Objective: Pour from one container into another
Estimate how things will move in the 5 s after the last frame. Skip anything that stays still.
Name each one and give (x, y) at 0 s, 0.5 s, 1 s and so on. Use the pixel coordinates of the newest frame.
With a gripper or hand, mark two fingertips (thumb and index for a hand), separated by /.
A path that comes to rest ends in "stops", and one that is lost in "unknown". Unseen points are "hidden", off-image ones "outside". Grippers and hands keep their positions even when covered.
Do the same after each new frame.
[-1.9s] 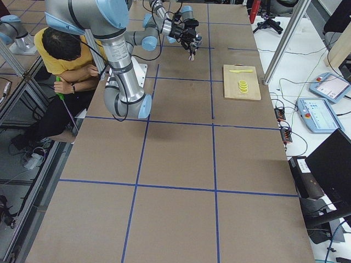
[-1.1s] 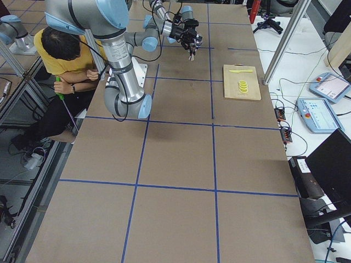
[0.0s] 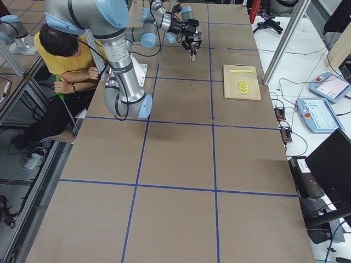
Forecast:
small clear glass: (199, 34) (200, 33) (200, 46) (201, 61) (200, 82) (198, 102) (195, 111) (192, 117) (189, 121) stops
hand on the right: (96, 68)/(98, 74) (95, 67)/(98, 73) (94, 65)/(96, 70) (90, 62)/(93, 66) (79, 55)/(83, 59) (68, 48)/(72, 52) (64, 47)/(66, 50) (63, 48)/(62, 49) (62, 50)/(58, 49) outside outside
robot's right gripper: (199, 36)/(201, 35) (200, 34)/(203, 35) (202, 43)/(204, 46) (203, 60)/(204, 63) (201, 80)/(203, 85) (201, 101)/(202, 107) (198, 111)/(198, 117) (194, 116)/(194, 122) (192, 119)/(192, 125) (190, 119)/(190, 125) (189, 119)/(189, 125)

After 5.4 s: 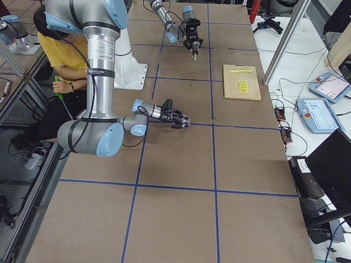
metal jigger: (194, 51) (194, 51) (195, 51) (195, 51) (196, 50) (196, 50) (197, 49) (199, 45) (199, 36) (200, 28) (202, 19)
hand on the left: (58, 78)/(53, 82) (63, 80)/(57, 84) (67, 81)/(62, 85) (65, 82)/(59, 85) outside outside outside (63, 80)/(59, 84) stops
hand on the right: outside outside (62, 74)/(64, 79) (59, 75)/(61, 79) (56, 75)/(58, 79) (55, 74)/(57, 79) outside outside outside outside (62, 73)/(63, 78)
robot's left gripper: (197, 56)/(194, 56) (197, 56)/(194, 57) (197, 56)/(194, 56) (198, 56)/(195, 56) (198, 55)/(195, 56) (198, 55)/(195, 56) (199, 54)/(196, 54) (201, 52)/(198, 53) (201, 45)/(198, 45) (202, 35)/(200, 35) (204, 24)/(202, 25)
robot's right gripper: (189, 120)/(189, 126) (188, 121)/(188, 127) (187, 119)/(187, 129) (189, 111)/(189, 122) (194, 100)/(195, 110) (210, 111)/(213, 122) (217, 132)/(223, 146) (211, 156)/(215, 175) (198, 170)/(200, 190) (197, 171)/(198, 191) (194, 173)/(195, 193)

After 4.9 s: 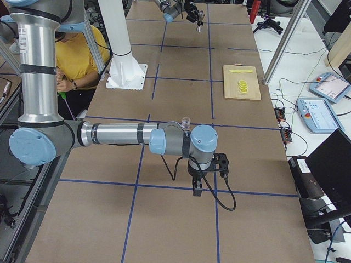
metal jigger: (200, 22) (208, 13) (207, 13) (206, 16) (205, 17) (204, 20) (201, 25) (198, 29) (196, 30) stops
robot's left gripper: (202, 27)/(200, 28) (210, 17)/(208, 17) (210, 14)/(210, 15) (207, 19)/(207, 20) (207, 20)/(207, 22) (207, 20)/(207, 21) (203, 27)/(203, 28) (199, 32)/(199, 34) (199, 30)/(199, 31) (197, 32)/(197, 34) (194, 36)/(194, 37)

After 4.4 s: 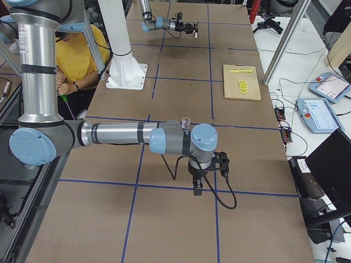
metal jigger: (196, 29) (195, 30) (193, 31) (193, 32) (192, 33) (191, 35) (189, 37) (188, 38) stops
robot's left gripper: (198, 32)/(198, 33) (195, 36)/(195, 37) (195, 35)/(194, 36) (195, 34)/(195, 36) (194, 35)/(194, 37) (192, 38)/(192, 40) (190, 40)/(190, 41) stops

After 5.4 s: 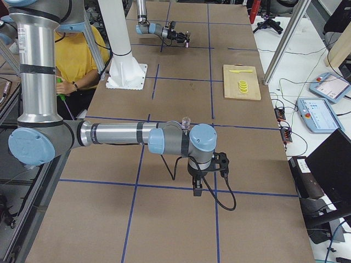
robot's left gripper: (189, 42)/(189, 43) (189, 42)/(189, 44) (189, 41)/(188, 44) (188, 38)/(187, 43) (190, 30)/(189, 35) (191, 24)/(189, 29) (196, 26)/(192, 31) (206, 22)/(201, 30) (221, 9)/(214, 17) outside outside

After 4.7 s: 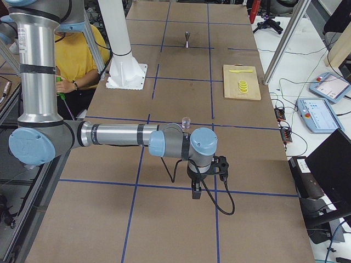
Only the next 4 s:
robot's right gripper: (194, 175)/(195, 195) (193, 175)/(194, 195) (194, 174)/(194, 194) (190, 178)/(190, 198) (185, 181)/(184, 201) (186, 181)/(186, 201) stops

